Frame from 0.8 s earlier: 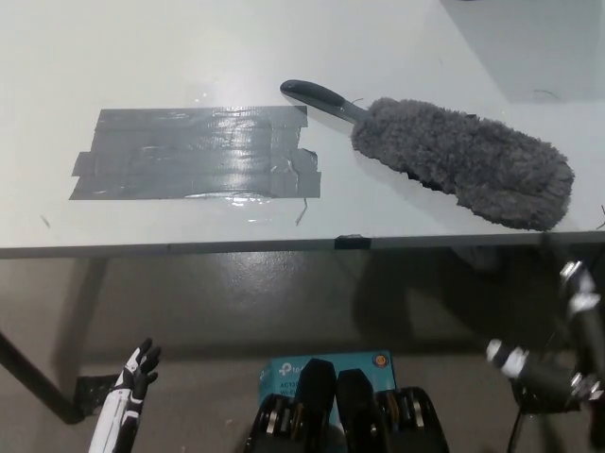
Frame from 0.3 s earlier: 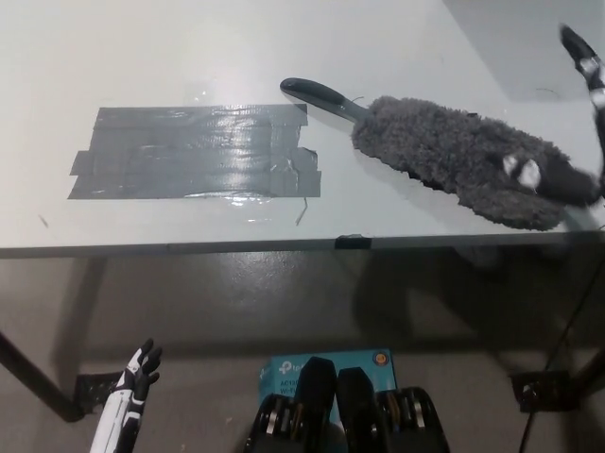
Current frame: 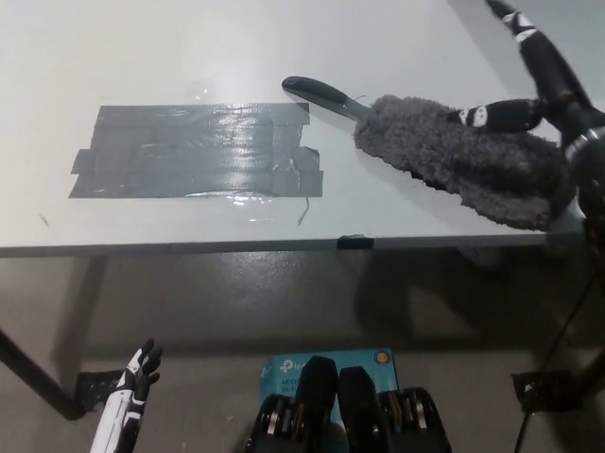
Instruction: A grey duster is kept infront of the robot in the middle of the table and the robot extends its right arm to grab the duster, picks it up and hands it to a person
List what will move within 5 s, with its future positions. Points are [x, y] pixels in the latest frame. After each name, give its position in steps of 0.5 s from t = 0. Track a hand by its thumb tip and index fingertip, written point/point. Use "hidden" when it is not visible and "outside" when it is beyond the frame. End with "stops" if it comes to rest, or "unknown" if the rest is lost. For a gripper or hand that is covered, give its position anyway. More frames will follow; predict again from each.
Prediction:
grey fluffy duster: [444, 154] [445, 152] [441, 145] [428, 135] [420, 140] [417, 153] [399, 169] [377, 191] [367, 197] [377, 171] [381, 157]
left robot hand: [158, 376]/[161, 349] [160, 377]/[163, 351] [161, 376]/[165, 351] [162, 371]/[166, 347] [163, 368]/[166, 344] [163, 370]/[167, 345] [164, 373]/[167, 347] [164, 373]/[167, 347] [164, 372]/[168, 347] [164, 368]/[168, 342] [164, 361]/[168, 335]
right robot hand: [448, 117]/[488, 0] [449, 163]/[472, 81] [452, 182]/[465, 129] [451, 169]/[463, 129] [434, 171]/[452, 135] [415, 181]/[439, 151] [397, 201]/[418, 180] [374, 221]/[388, 208] [360, 222]/[364, 217] [371, 195]/[354, 197] [380, 174]/[349, 178]
human hand: outside outside outside outside outside outside outside outside outside [340, 23]/[327, 36] [403, 28]/[370, 42]

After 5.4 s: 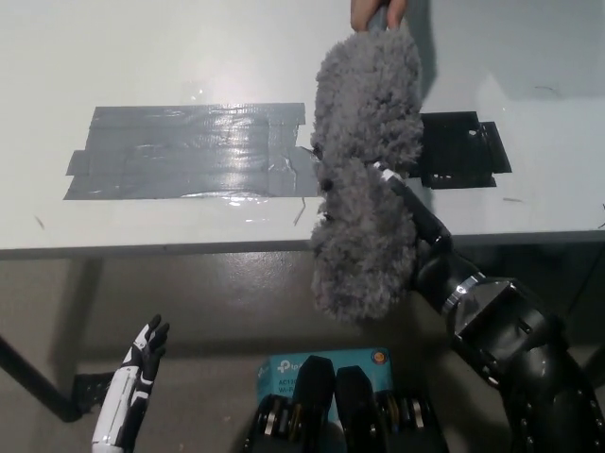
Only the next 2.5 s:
grey fluffy duster: [368, 151] [366, 87] hidden hidden hidden hidden
right robot hand: [372, 161]/[332, 160] [407, 138]/[338, 144] [420, 200]/[389, 221] [447, 278]/[433, 291] [437, 351]/[450, 322] [422, 382]/[457, 320]

